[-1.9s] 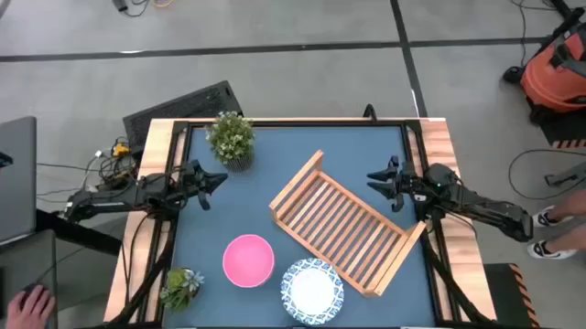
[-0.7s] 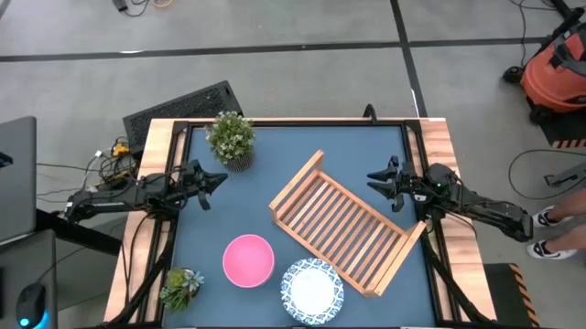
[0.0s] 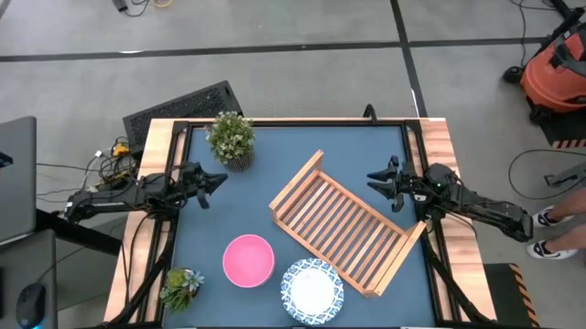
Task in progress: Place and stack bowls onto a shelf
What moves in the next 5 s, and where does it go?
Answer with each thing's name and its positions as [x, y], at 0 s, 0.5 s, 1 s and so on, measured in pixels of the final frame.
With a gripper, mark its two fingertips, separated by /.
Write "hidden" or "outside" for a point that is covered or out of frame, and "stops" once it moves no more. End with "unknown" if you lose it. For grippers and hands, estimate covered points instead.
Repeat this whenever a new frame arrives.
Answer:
robot's left gripper: [227, 176]/[227, 176] [227, 176]/[227, 176] [216, 160]/[215, 161] [205, 151]/[201, 152] [199, 143]/[196, 143] [209, 151]/[207, 151] [215, 157]/[214, 157] [222, 165]/[222, 166] [224, 168]/[224, 169] stops
robot's right gripper: [367, 183]/[367, 176] [367, 175]/[369, 167] [373, 167]/[372, 164] [380, 153]/[377, 153] [389, 137]/[388, 135] [340, 179]/[343, 171] [334, 241]/[336, 231] [324, 270]/[330, 258] [329, 277]/[335, 264] [330, 275]/[336, 264] [332, 267]/[332, 265]

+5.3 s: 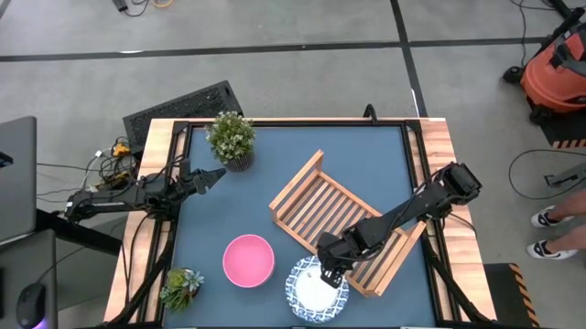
robot's right gripper: [331, 267]/[331, 266] [327, 259]/[327, 258] [328, 264]/[329, 262] [327, 265]/[329, 261] [323, 264]/[324, 258] [315, 258]/[313, 247] [310, 260]/[305, 249] [304, 266]/[298, 255] [300, 268]/[292, 258] [297, 274]/[288, 265] [297, 274]/[288, 265]

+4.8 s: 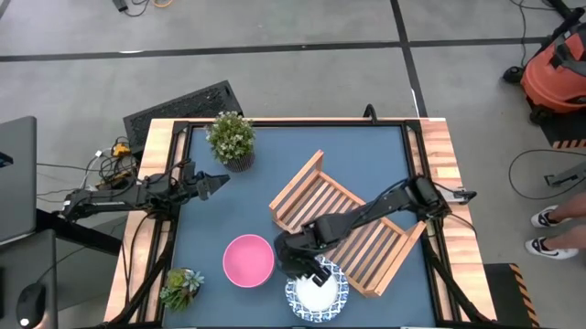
blue patterned white bowl: [317, 289] [317, 289] [317, 289] [317, 289] [316, 288] [312, 284] [309, 275] [314, 260] [318, 214] [327, 204] [330, 208]
robot's right gripper: [297, 275]/[289, 266] [298, 277]/[289, 269] [297, 275]/[290, 268] [296, 272]/[293, 270] [295, 269]/[294, 267] [296, 263]/[296, 263] [296, 252]/[296, 252] [302, 230]/[301, 230] [318, 182]/[318, 181] [336, 171]/[336, 171] [341, 187]/[342, 187]

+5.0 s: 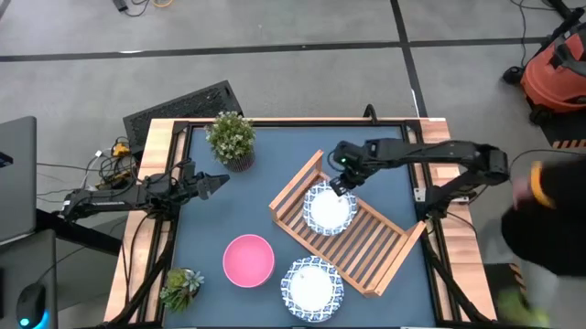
blue patterned white bowl: [330, 208] [319, 209] stops
robot's right gripper: [341, 187]/[342, 187] [329, 188]/[329, 188] [326, 189]/[331, 185] [327, 201]/[330, 195] [317, 252]/[318, 243] [300, 266]/[295, 253] [297, 275]/[289, 262] [295, 276]/[287, 265] [295, 277]/[287, 266] [294, 275]/[287, 265] [294, 271]/[288, 262]

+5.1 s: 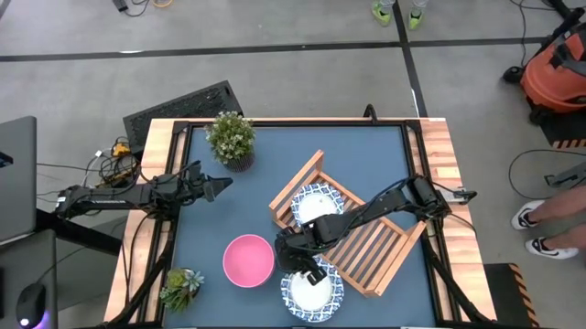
blue patterned white bowl: [312, 289] [312, 290] [308, 289] [306, 270] [313, 235] [318, 208] stops
robot's right gripper: [295, 270]/[289, 263] [295, 268]/[294, 267] [295, 264]/[295, 264] [300, 246]/[300, 246] [316, 191]/[316, 191] [329, 185]/[329, 185] [326, 188]/[328, 185] [320, 190]/[324, 181] [305, 245]/[304, 234] [296, 266]/[292, 255] [295, 274]/[290, 264]

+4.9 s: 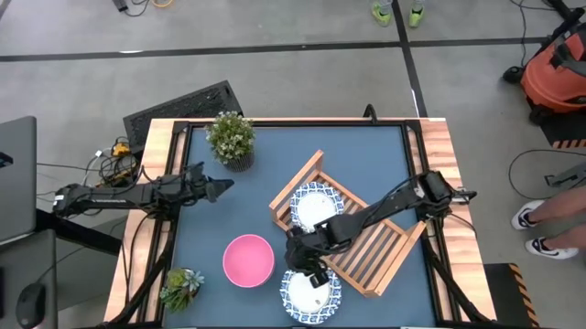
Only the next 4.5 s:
robot's right gripper: [296, 273]/[291, 263] [294, 274]/[289, 264] [293, 274]/[287, 264] [294, 275]/[289, 266] [294, 275]/[290, 268] [293, 271]/[289, 264] [294, 276]/[290, 269] [294, 271]/[290, 264] [293, 267]/[292, 266] [292, 259]/[292, 259]

